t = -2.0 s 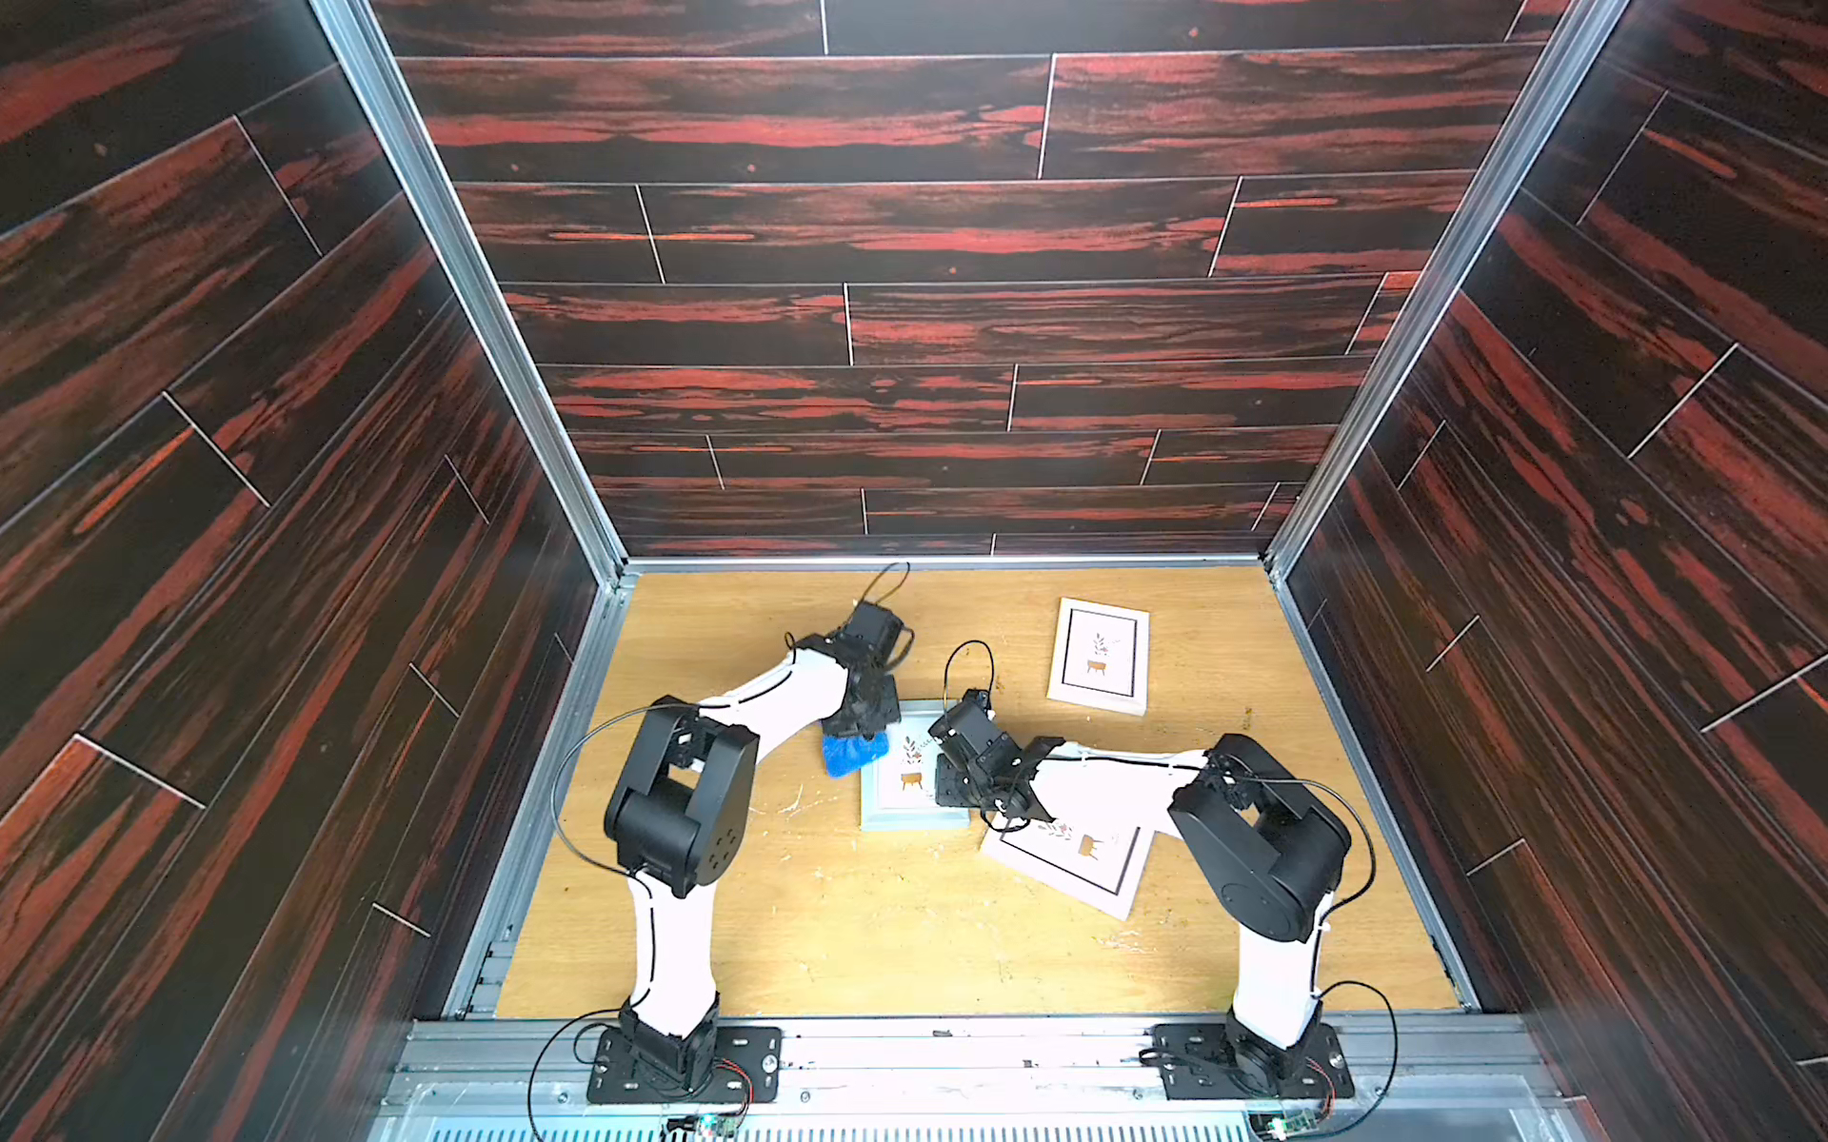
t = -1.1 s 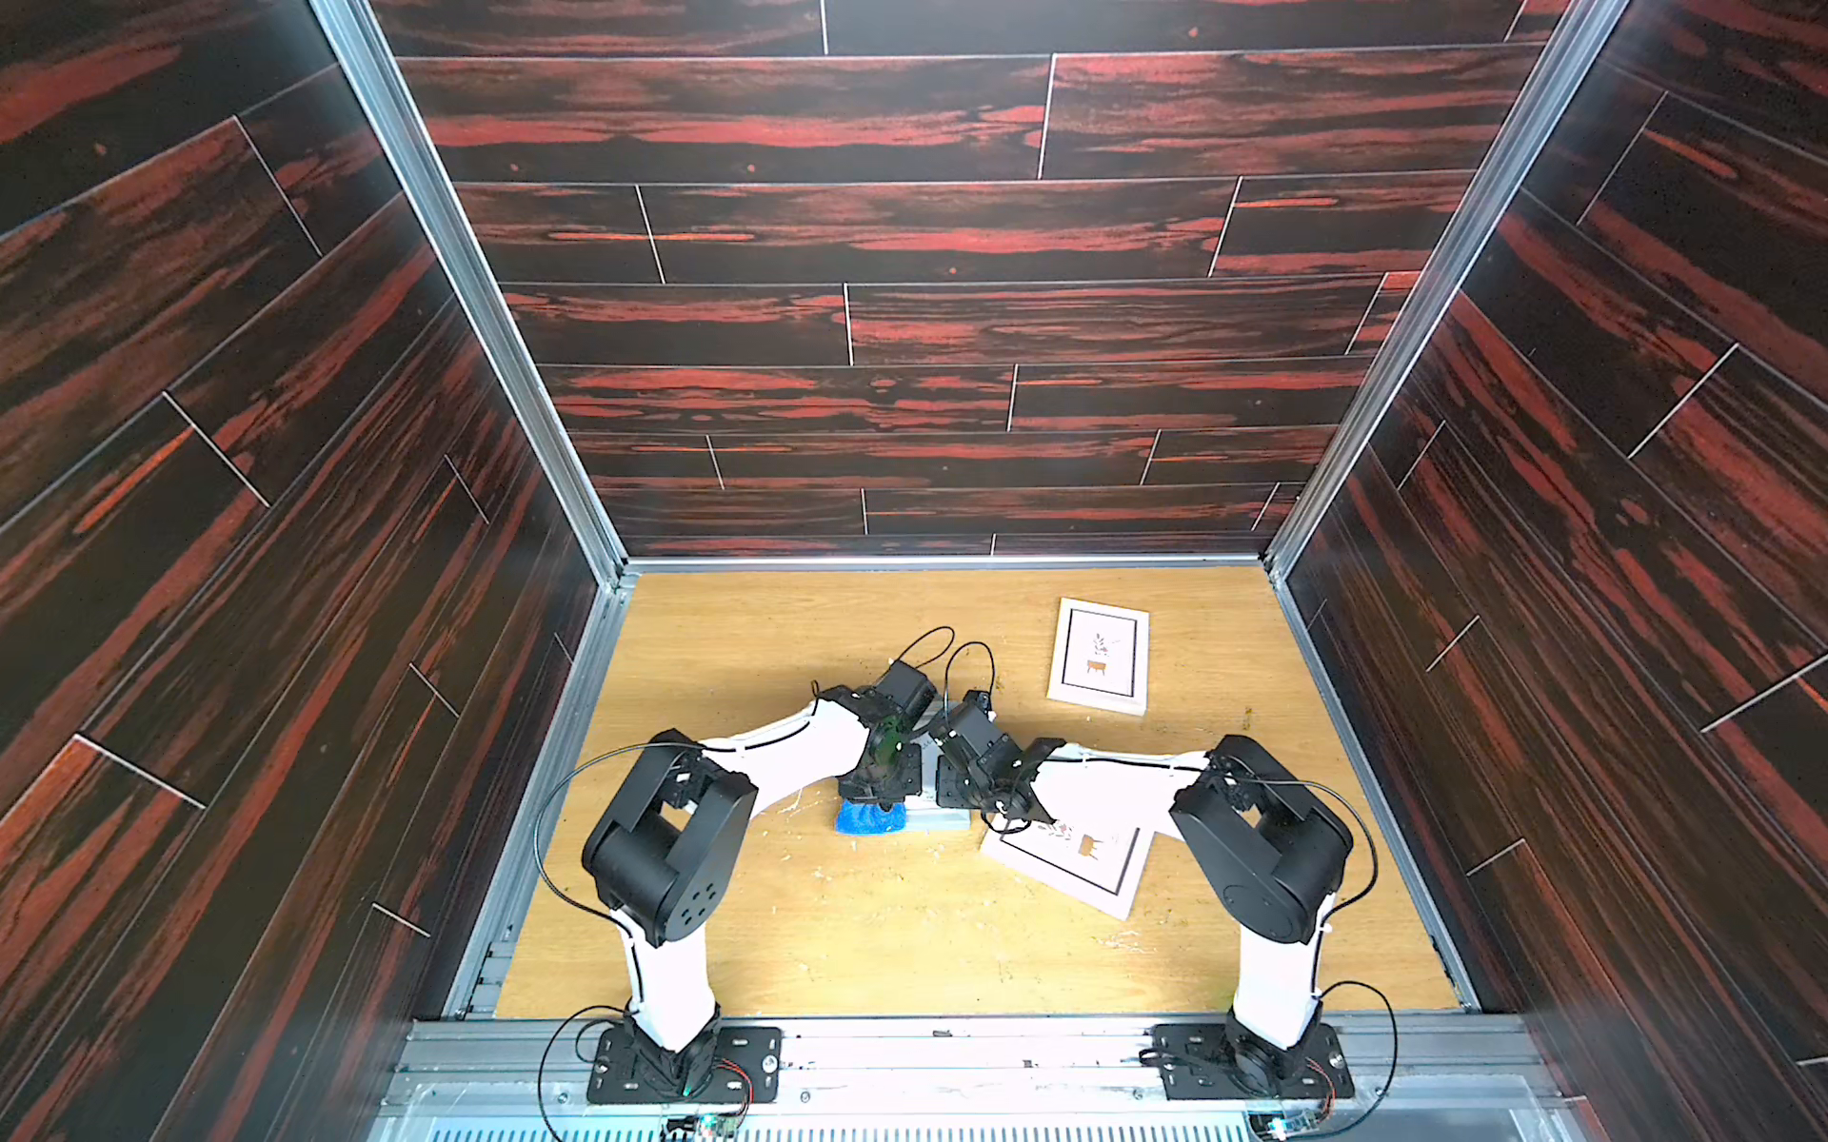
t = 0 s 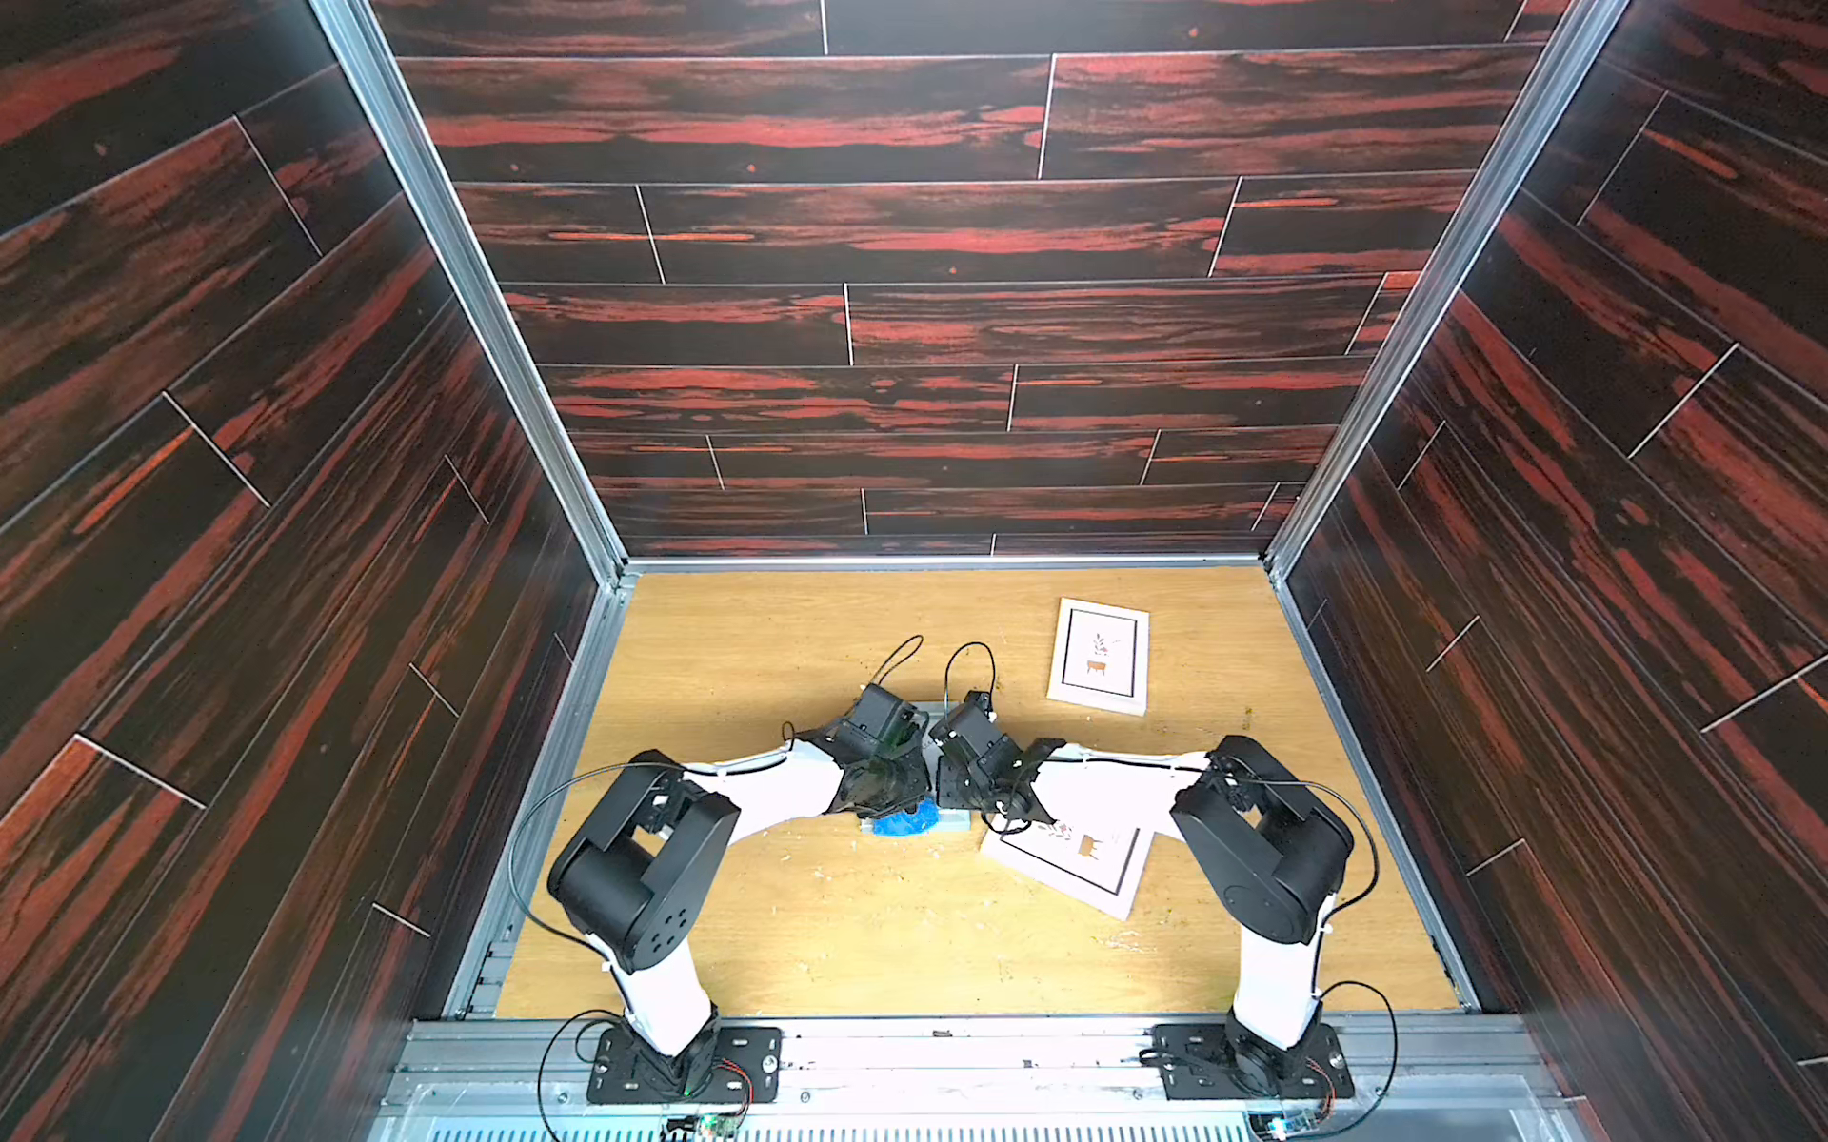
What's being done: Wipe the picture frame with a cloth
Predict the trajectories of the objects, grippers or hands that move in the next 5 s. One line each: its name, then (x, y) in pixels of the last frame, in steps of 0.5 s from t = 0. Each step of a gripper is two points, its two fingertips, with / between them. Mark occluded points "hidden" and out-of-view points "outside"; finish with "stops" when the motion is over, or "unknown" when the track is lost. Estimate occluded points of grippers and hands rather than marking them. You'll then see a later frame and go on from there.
blue cloth: (903, 794) (891, 794) (868, 731) (908, 719) (912, 717) (901, 719) (895, 723) (905, 725) (908, 725) (892, 753) (888, 789)
robot's left gripper: (915, 790)/(922, 787) (898, 789)/(905, 787) (879, 721)/(886, 719) (901, 710)/(907, 707) (907, 713)/(914, 711) (934, 718)/(941, 716) (936, 719)/(942, 716) (918, 717)/(925, 714) (920, 716)/(927, 713) (893, 761)/(900, 759) (894, 774)/(901, 772)

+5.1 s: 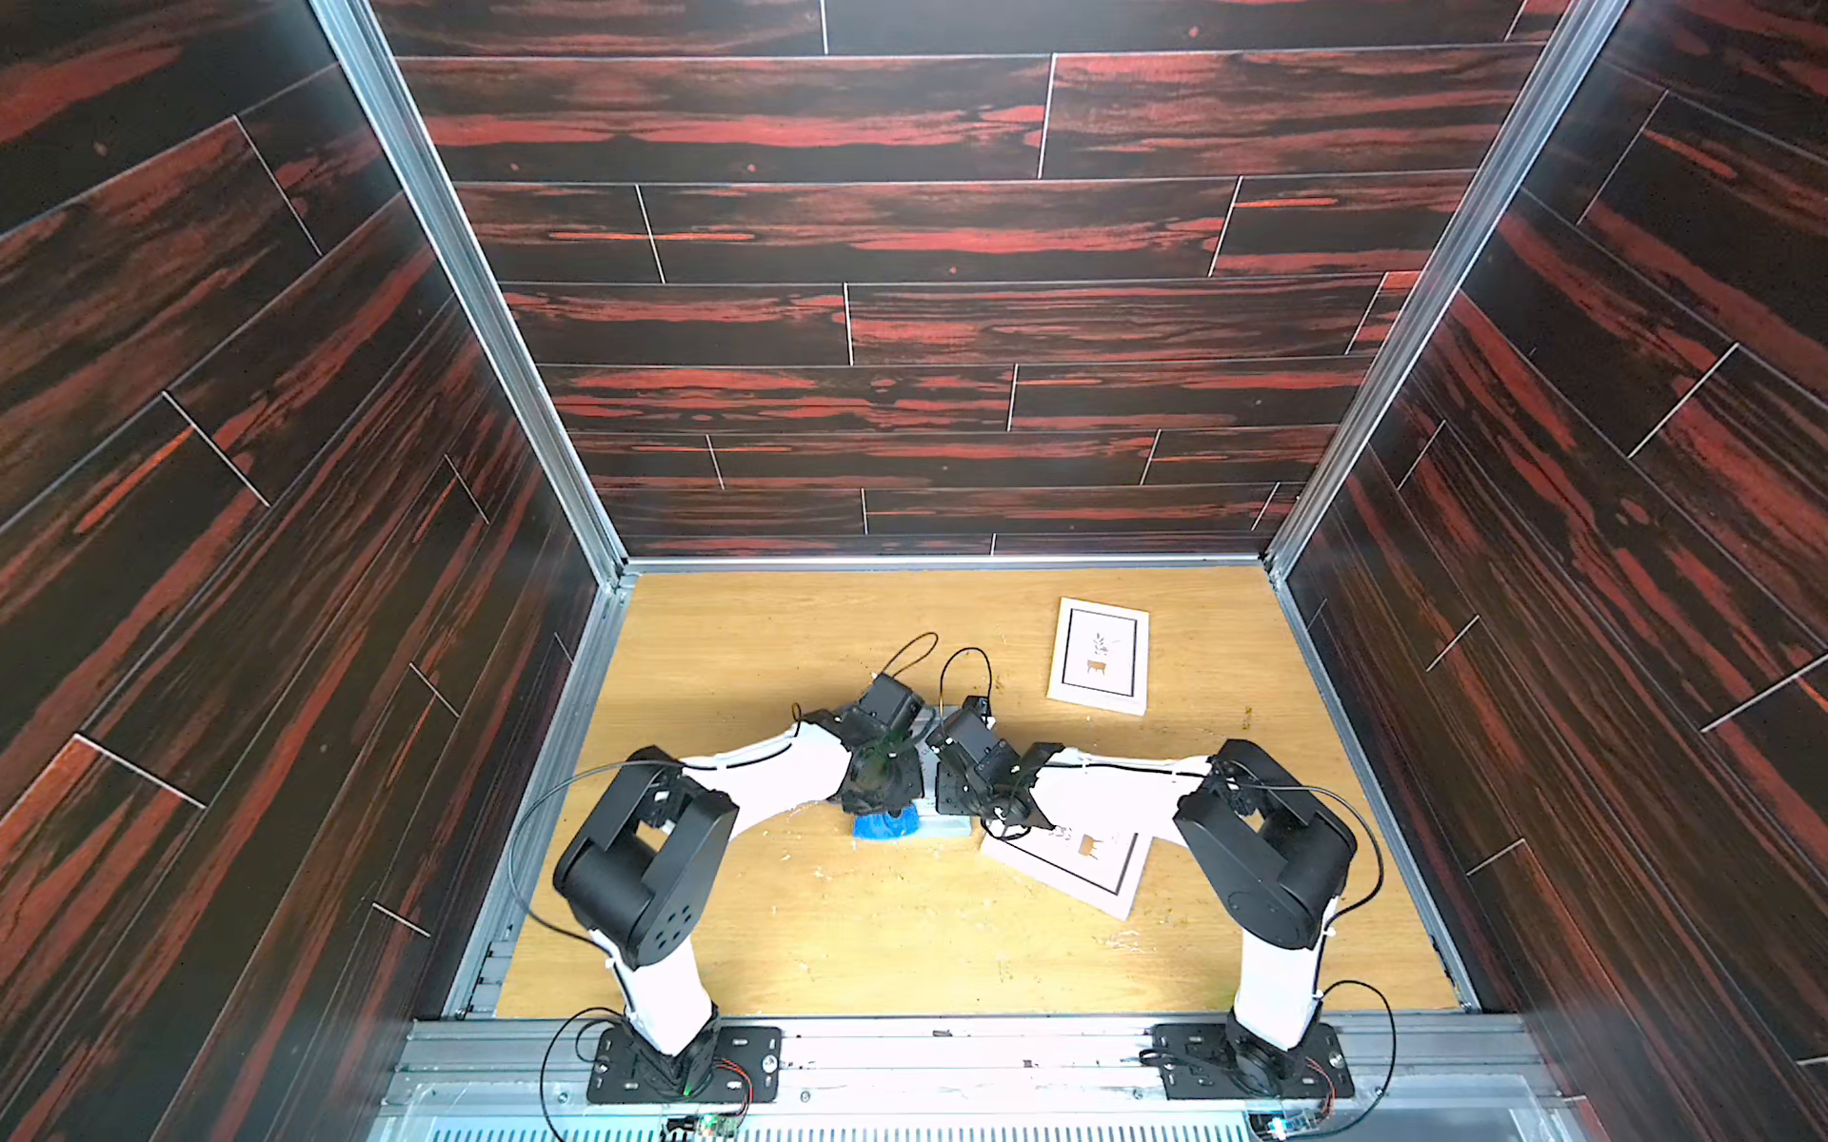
blue cloth: (888, 797) (874, 773) (887, 804) (886, 791) (900, 765) (907, 758) (910, 761) (908, 739) (900, 785) (871, 805) (884, 765)
light blue picture frame: (914, 771) (914, 771) (914, 772) (914, 774) (914, 774) (914, 774) (914, 774) (914, 774) (920, 771) (937, 757) (977, 747)
robot's left gripper: (897, 795)/(905, 793) (887, 772)/(895, 769) (929, 803)/(936, 799) (914, 805)/(920, 801) (896, 784)/(902, 780) (921, 763)/(928, 760) (920, 744)/(926, 740) (923, 743)/(929, 739) (910, 788)/(917, 785) (885, 800)/(891, 797) (894, 749)/(899, 747)
robot's right gripper: (946, 787)/(962, 787) (947, 787)/(962, 787) (947, 788)/(963, 787) (947, 788)/(963, 787) (947, 787)/(963, 787) (947, 787)/(963, 787) (947, 787)/(963, 787) (948, 787)/(963, 787) (951, 784)/(967, 784) (969, 772)/(984, 773) (1031, 757)/(1047, 759)

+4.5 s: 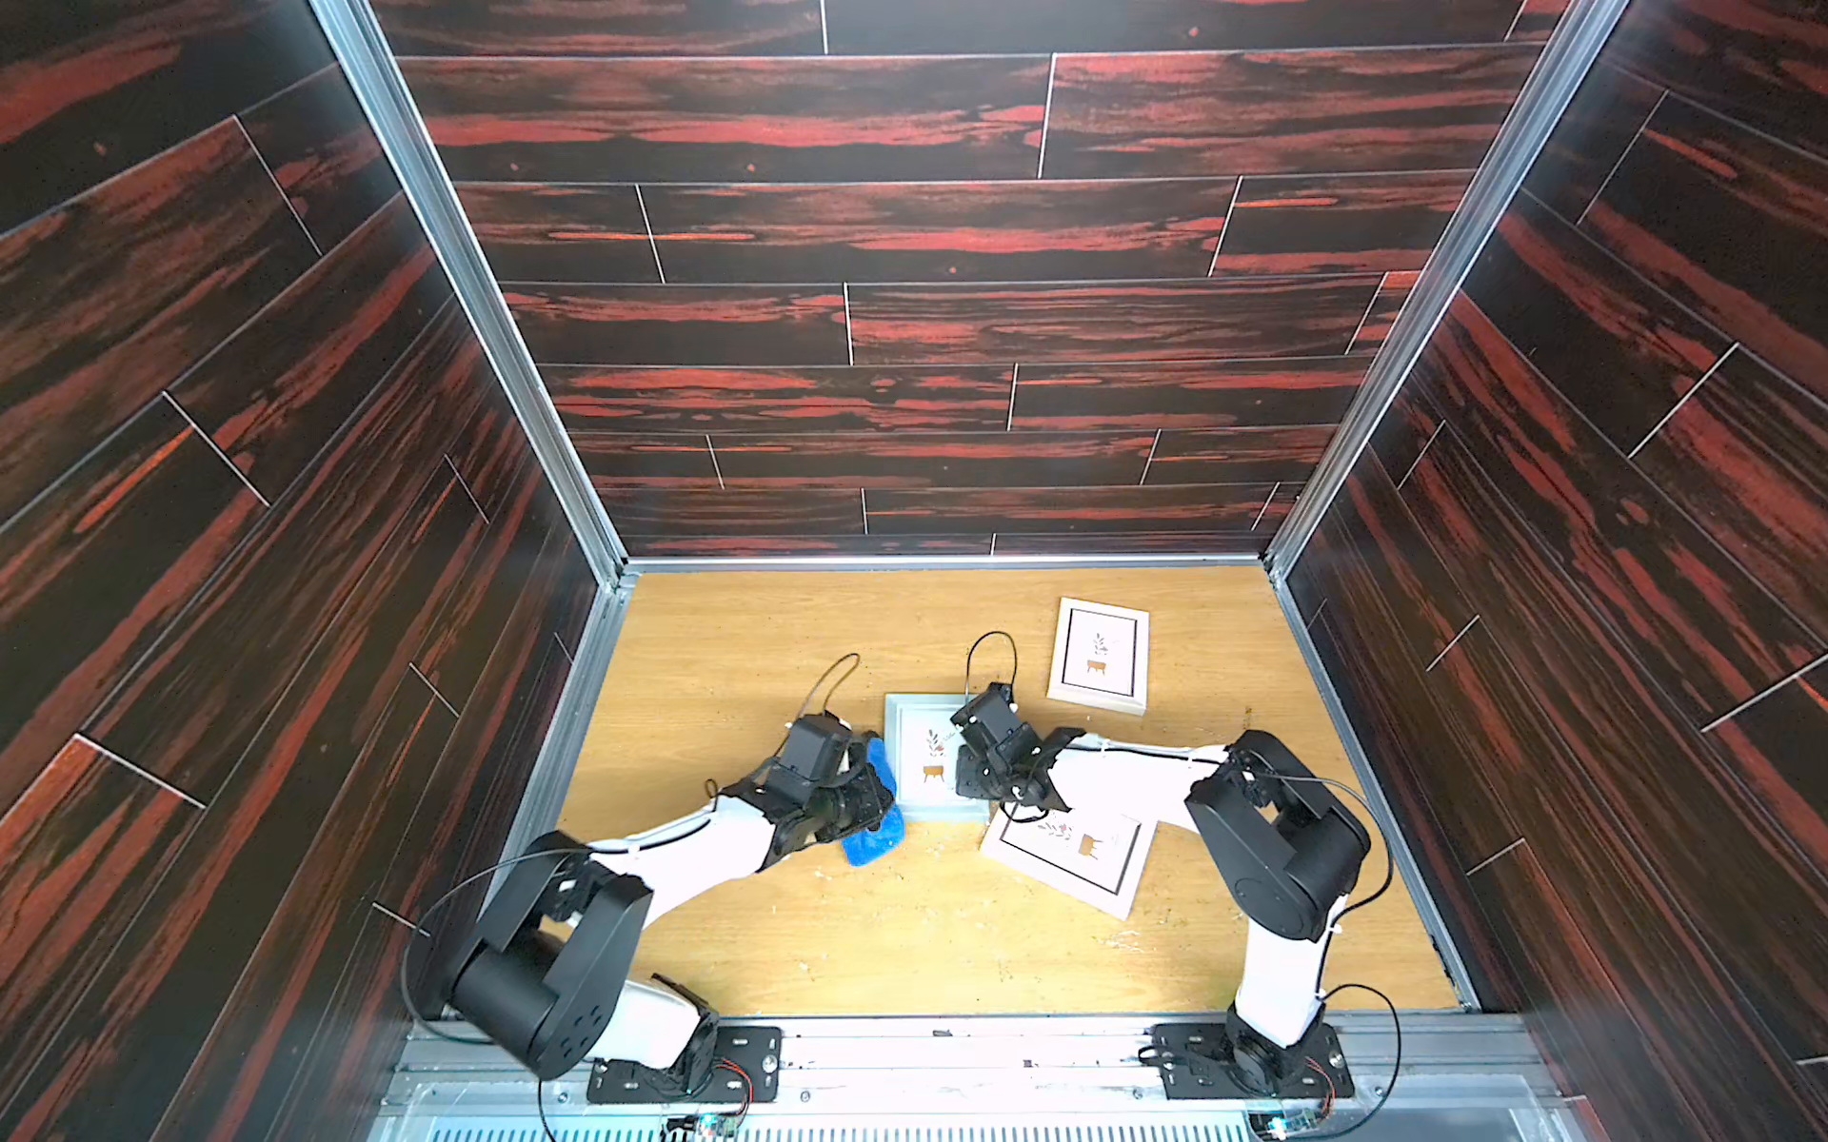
blue cloth: (871, 805) (884, 765) (897, 727) (919, 703) (949, 705) (964, 697) (1012, 672) (1059, 646) (1071, 633) (1028, 637) (1016, 661)
light blue picture frame: (937, 757) (977, 747) (1008, 739) (1008, 739) (1008, 739) (1008, 739) (1005, 737) (1002, 735) (988, 734) (960, 736) (939, 740)
small white picture frame: (1100, 657) (1103, 655) (1105, 654) (1105, 654) (1105, 654) (1105, 654) (1100, 653) (1096, 652) (1073, 649) (1022, 643) (1008, 656)
large white picture frame: (1074, 834) (1099, 845) (1120, 854) stops
robot's left gripper: (885, 800)/(891, 797) (894, 749)/(899, 747) (913, 725)/(918, 723) (938, 701)/(940, 700) (967, 711)/(970, 712) (960, 720)/(975, 722) (860, 727)/(906, 720) (841, 742)/(889, 733) (818, 742)/(869, 732) (818, 761)/(864, 751) (907, 752)/(948, 747)
robot's right gripper: (969, 772)/(984, 773) (1031, 757)/(1047, 759) (1028, 733)/(1064, 736) (980, 700)/(1006, 702) (947, 704)/(961, 704) (959, 690)/(960, 690) (1073, 617)/(1076, 617) (1100, 643)/(1102, 644) (1039, 617)/(1042, 618) (972, 617)/(974, 617) (1045, 659)/(1047, 660)

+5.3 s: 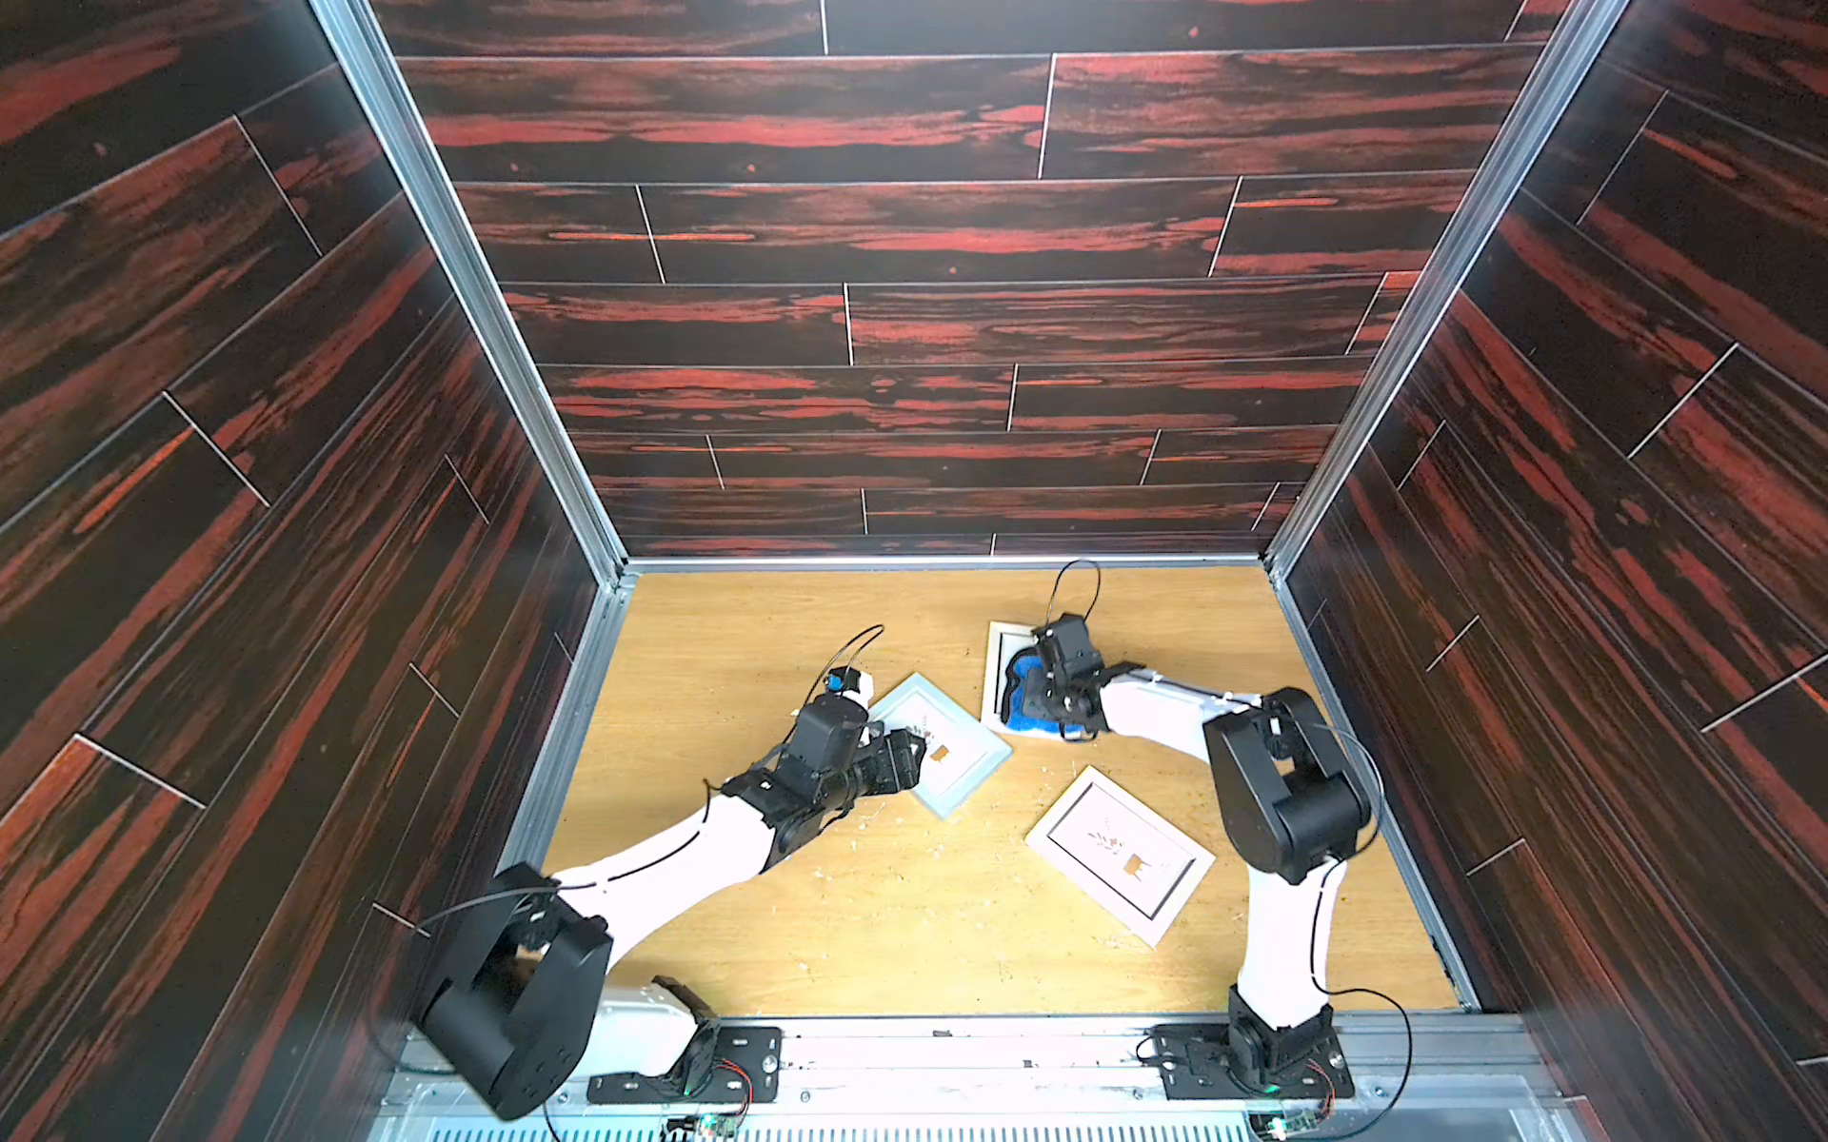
blue cloth: (1037, 694) (1005, 754) (1002, 797) (999, 792) (995, 787) (989, 768) (982, 745) (980, 742) (976, 798) (976, 802) (987, 783)
light blue picture frame: (934, 745) (875, 783) (840, 808) (831, 804) (823, 801) stops
small white picture frame: (1034, 679) (996, 735) (988, 774) (974, 781) (960, 788) stops
robot's left gripper: (879, 750)/(923, 744) (836, 753)/(883, 744) (892, 760)/(931, 757) (929, 788)/(962, 787) (920, 799)/(938, 799) (886, 826)/(904, 825) (901, 812)/(919, 810) stops
robot's right gripper: (1041, 697)/(1043, 697) (954, 763)/(957, 762) (1005, 790)/(1008, 790) (1023, 745)/(1026, 746) (1007, 755)/(1010, 756) (964, 809)/(967, 809) (976, 757)/(979, 756) (974, 742)/(977, 742) (976, 768)/(979, 768) (979, 794)/(982, 794) (989, 805)/(993, 804)

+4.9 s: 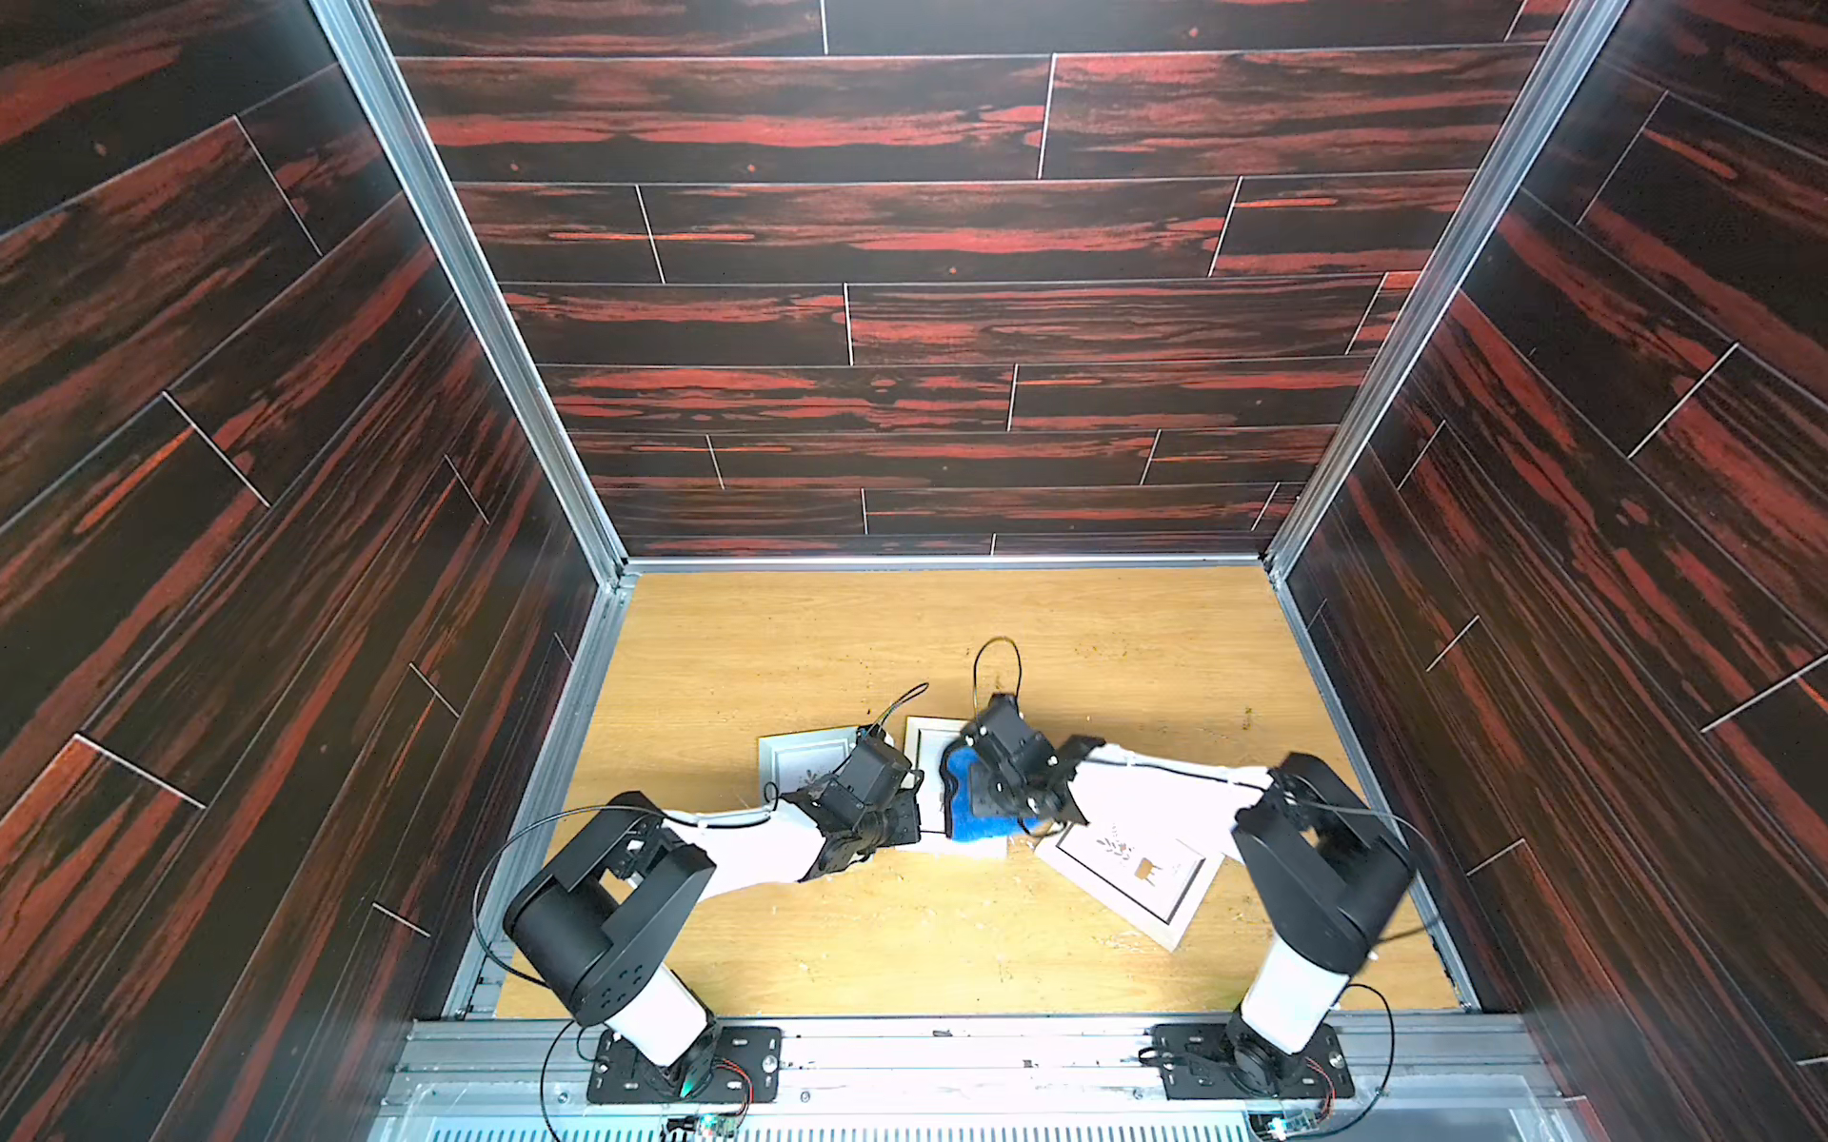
blue cloth: (985, 791) (991, 754) (981, 746) (977, 742) (977, 741) (971, 741) (970, 745) (983, 751) (975, 790) stops
robot's right gripper: (988, 788)/(991, 788) (985, 749)/(988, 749) (962, 741)/(965, 741) (951, 744)/(955, 744) (942, 743)/(944, 743) (928, 739)/(931, 739) (963, 760)/(966, 760) (975, 747)/(978, 747) (977, 760)/(979, 760) (959, 799)/(961, 799) (963, 804)/(966, 804)

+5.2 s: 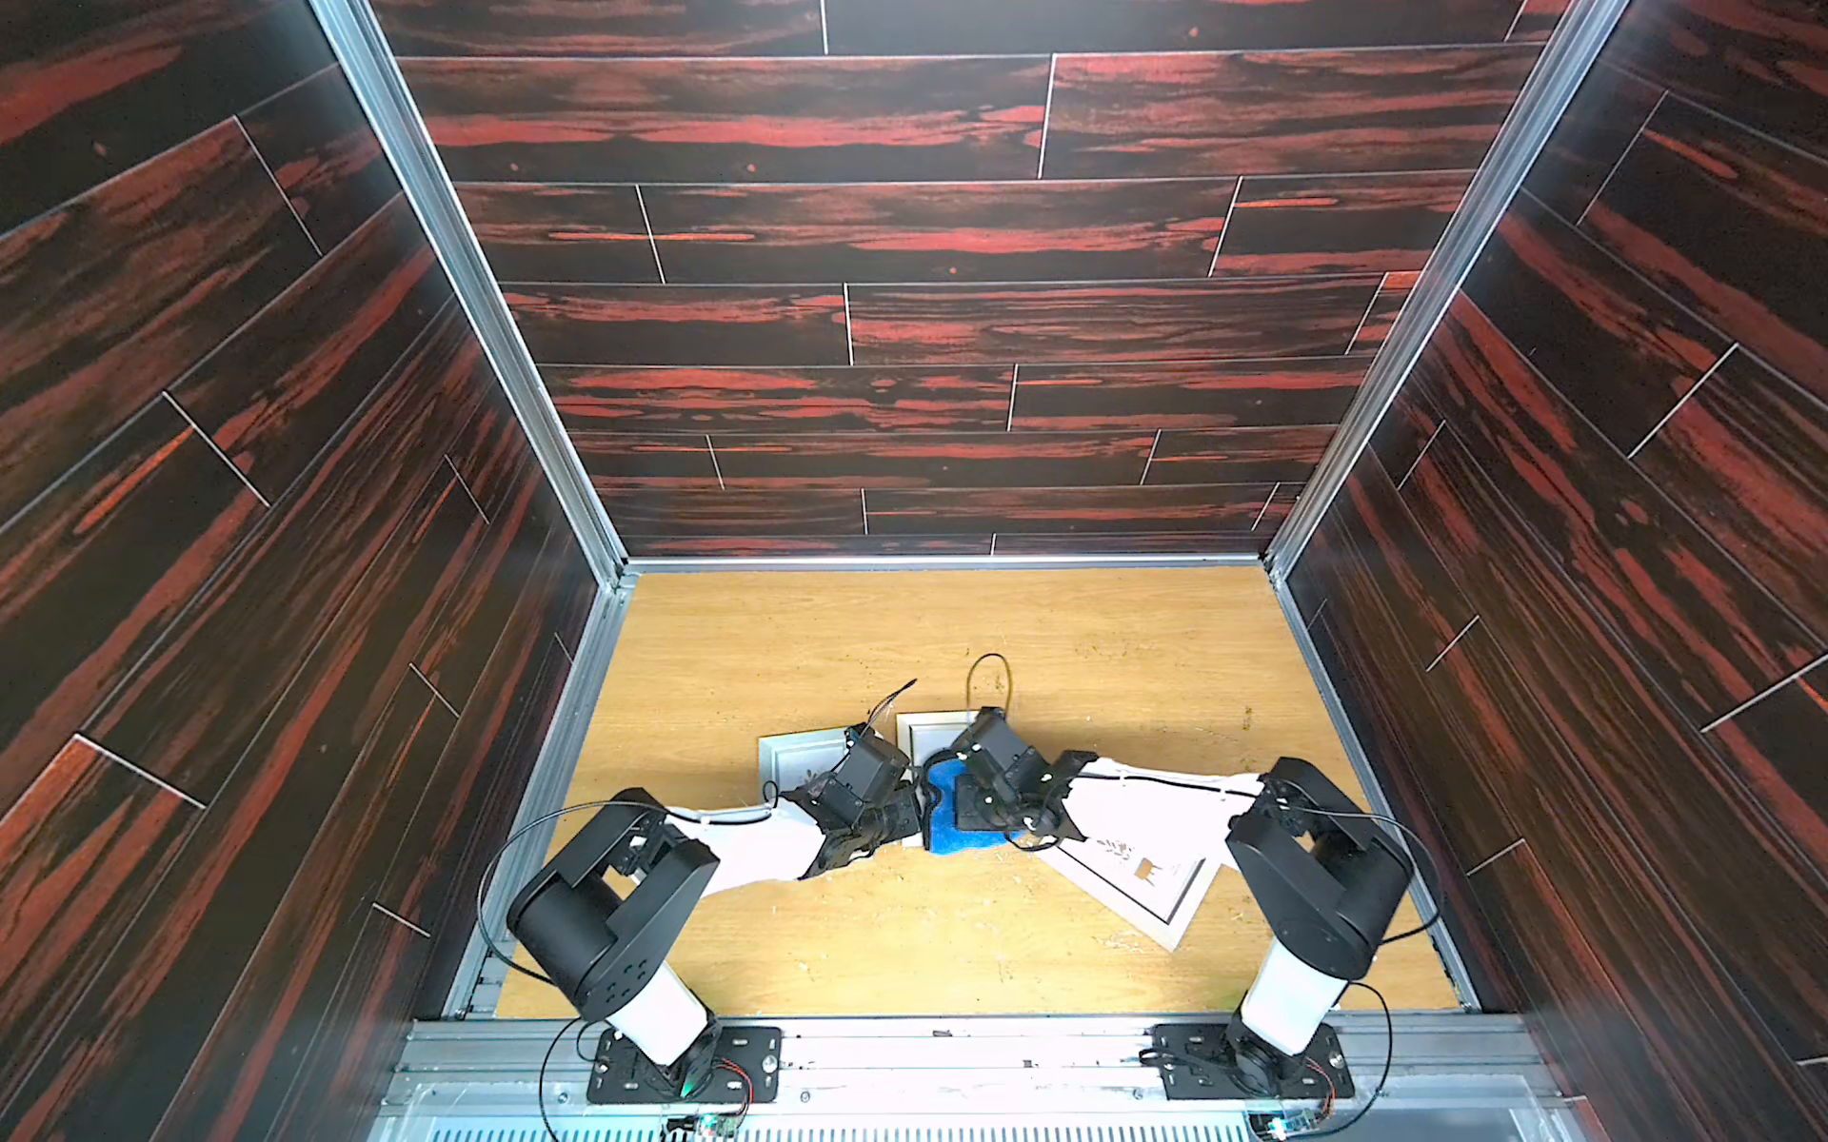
blue cloth: (965, 802) (960, 808) (957, 808) (962, 806) (976, 762) (984, 751) (979, 745) (971, 741) (963, 737) (984, 758) (1005, 779)
robot's right gripper: (966, 803)/(969, 803) (957, 805)/(960, 804) (950, 806)/(953, 806) (962, 805)/(965, 805) (971, 747)/(974, 747) (977, 769)/(980, 769) (975, 741)/(978, 741) (959, 729)/(962, 729) (957, 733)/(960, 733) (977, 757)/(979, 757) (1002, 772)/(1005, 772)

